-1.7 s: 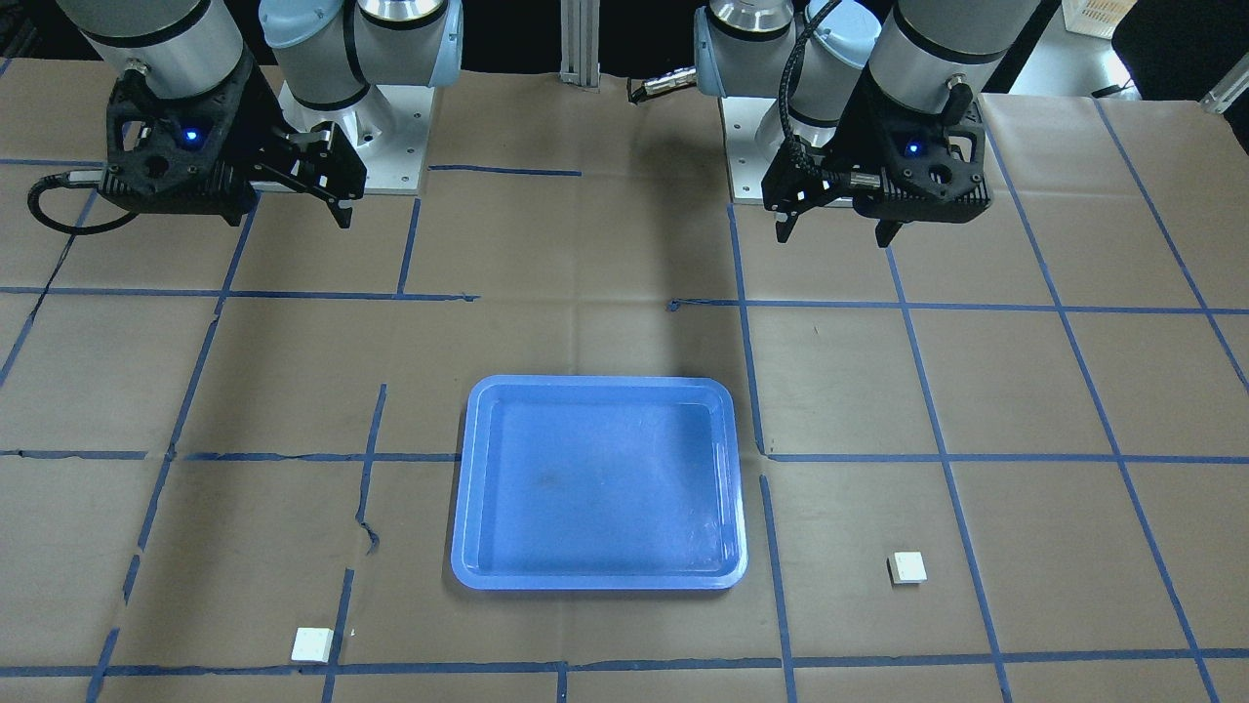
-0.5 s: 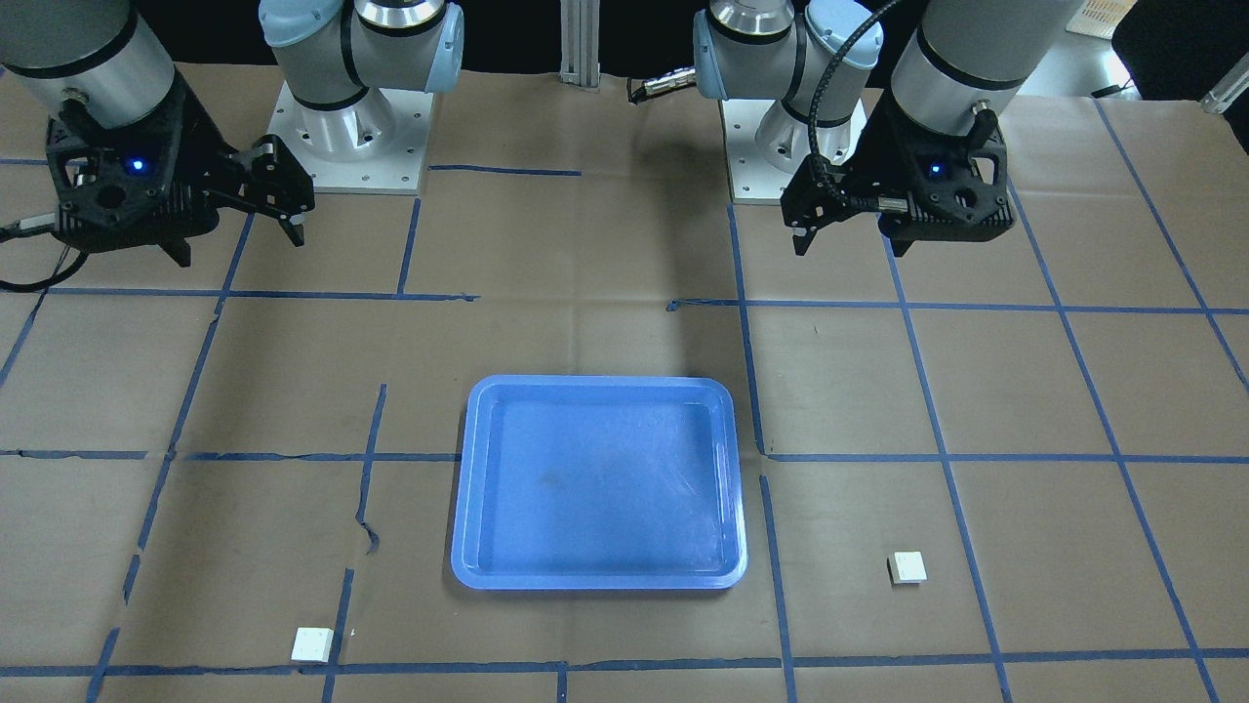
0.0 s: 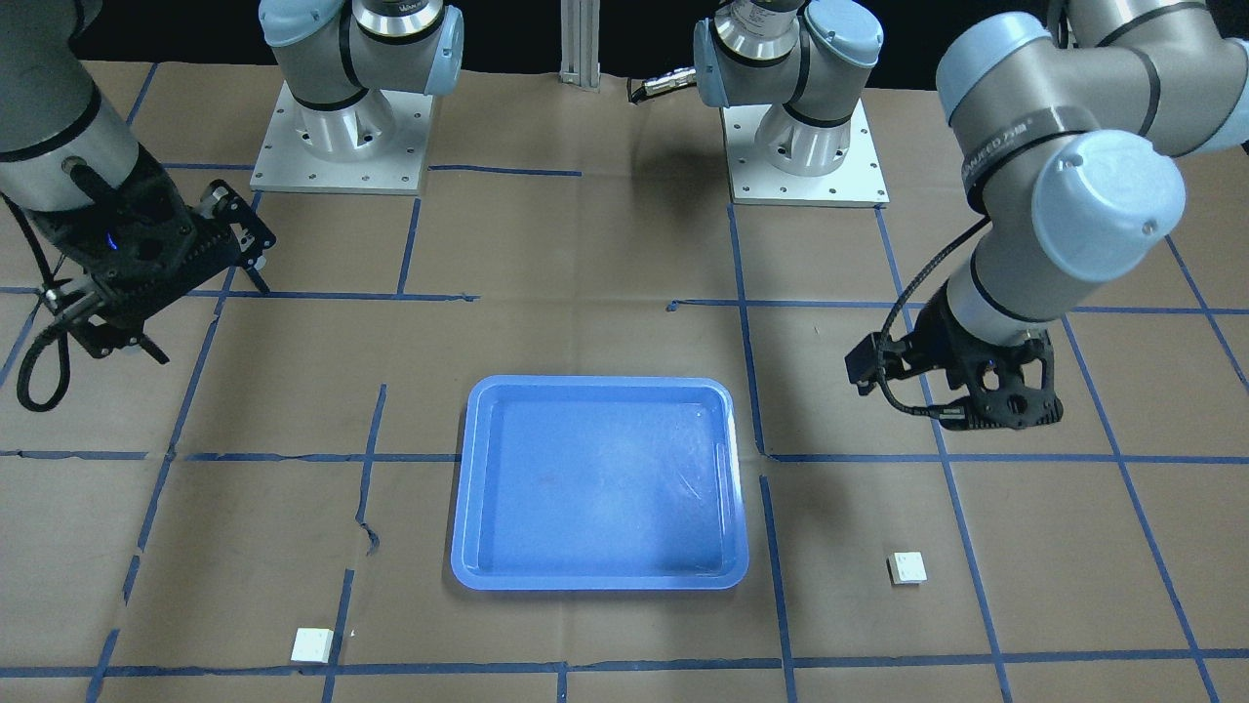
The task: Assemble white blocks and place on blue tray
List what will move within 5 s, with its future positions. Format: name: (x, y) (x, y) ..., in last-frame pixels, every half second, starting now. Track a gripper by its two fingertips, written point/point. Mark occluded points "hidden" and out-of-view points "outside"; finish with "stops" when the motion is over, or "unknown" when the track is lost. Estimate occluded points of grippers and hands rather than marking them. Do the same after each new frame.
white block: (908, 568) (908, 568) (908, 568) (906, 570) (903, 573) (829, 543) (713, 493) (627, 457) (620, 459) (614, 461) (609, 462)
robot's left gripper: (945, 378)/(863, 383) (945, 499)/(871, 507) (943, 549)/(872, 556) (929, 563)/(881, 566) (918, 567)/(890, 567) (831, 547)/(802, 542) (680, 488)/(658, 471) (632, 463)/(625, 438) (616, 463)/(614, 438) (610, 473)/(609, 449) (612, 472)/(610, 447)
robot's right gripper: (263, 294)/(170, 355) (219, 374)/(152, 463) (193, 469)/(157, 571) (219, 532)/(197, 629) (259, 574)/(242, 665) (286, 583)/(272, 670) (300, 588)/(289, 674) (305, 593)/(295, 678) (313, 608)/(307, 662) (310, 625)/(306, 658) (294, 623)/(288, 657)

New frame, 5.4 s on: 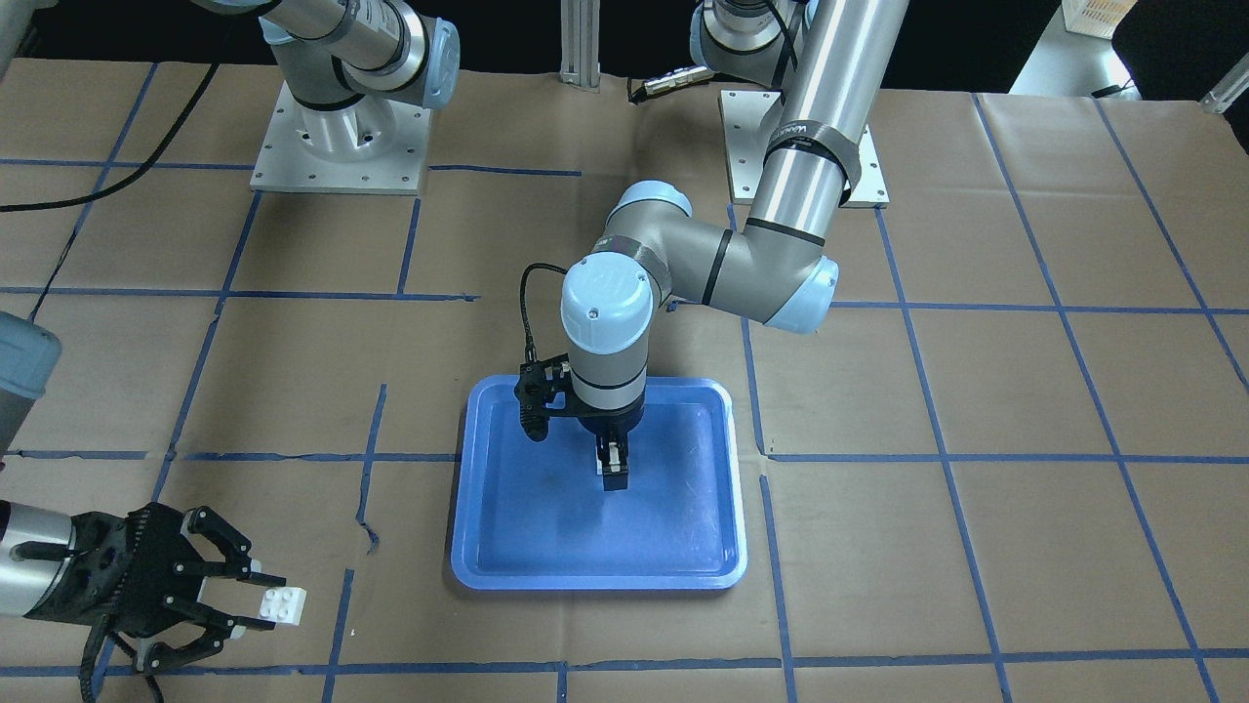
white block: (283, 605) (339, 560) (398, 522) (467, 498) (536, 474) (566, 464) (574, 462) (581, 460) stops
robot's left gripper: (612, 477)/(608, 438) (642, 461)/(629, 395) (722, 372)/(681, 305) (781, 294)/(704, 249) (853, 270)/(755, 260) (862, 232)/(768, 237) stops
robot's right gripper: (284, 588)/(275, 624) (312, 533)/(303, 568) (412, 508)/(405, 540) (517, 488)/(510, 516) (560, 457)/(555, 483) (574, 446)/(571, 470) stops

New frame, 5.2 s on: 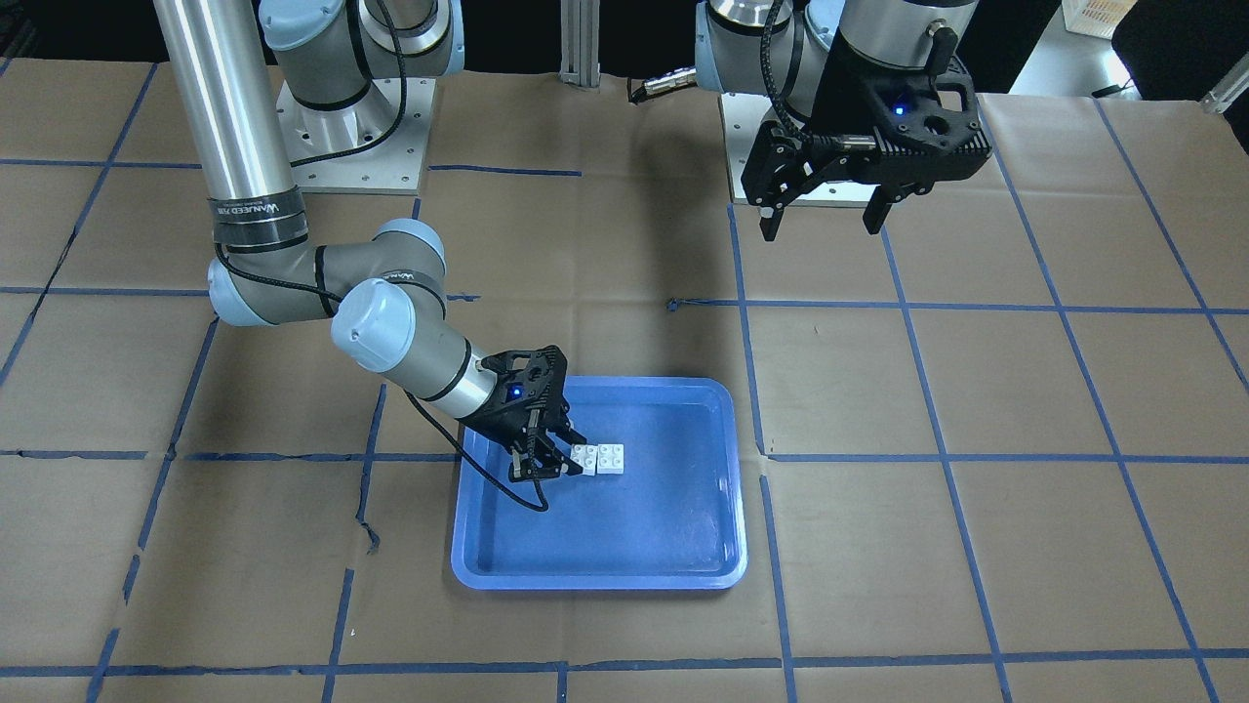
robot's right gripper: (581, 446)/(578, 470) (582, 445)/(579, 469) (583, 445)/(579, 469) (584, 443)/(580, 470) (585, 440)/(580, 472) (585, 440)/(581, 472) (585, 441)/(581, 473) (585, 435)/(578, 478) (580, 430)/(547, 493) (535, 443)/(477, 496) (465, 419)/(388, 460)

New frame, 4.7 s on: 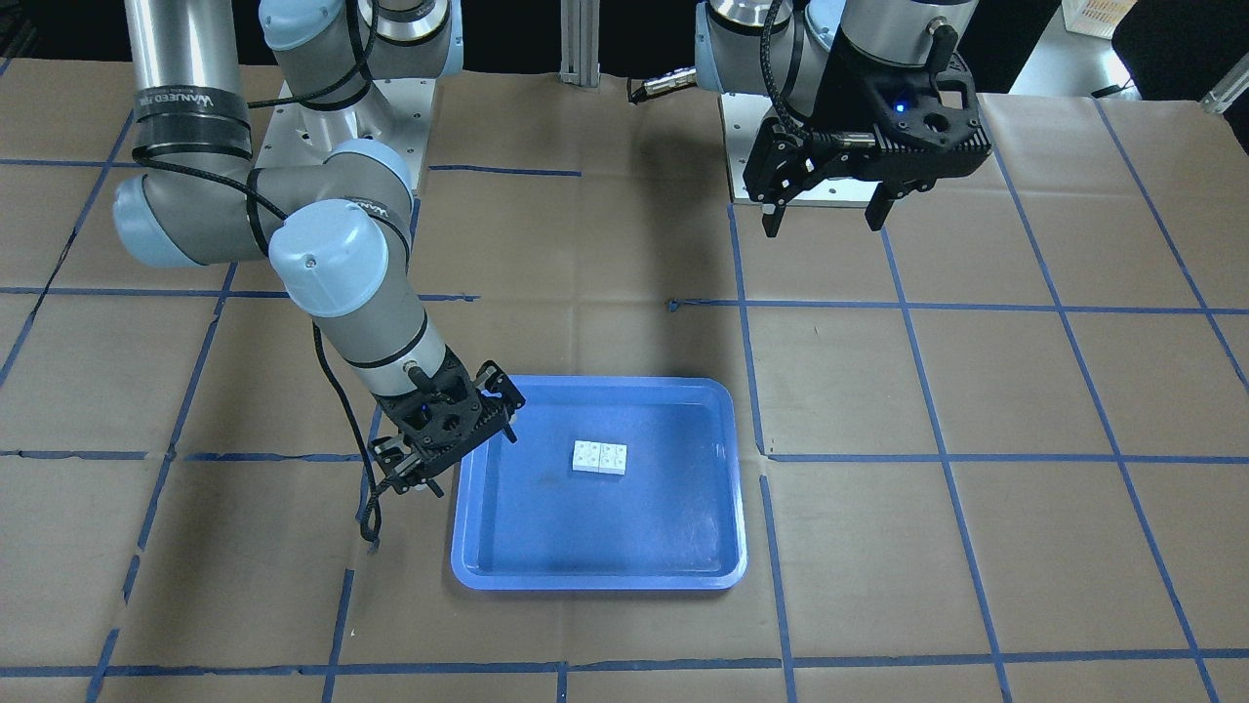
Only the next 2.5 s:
robot's right gripper: (507, 440)/(441, 488) (430, 383)/(344, 416) (354, 281)/(255, 290) (342, 241)/(240, 244) (336, 252)/(234, 250) (332, 253)/(230, 250)

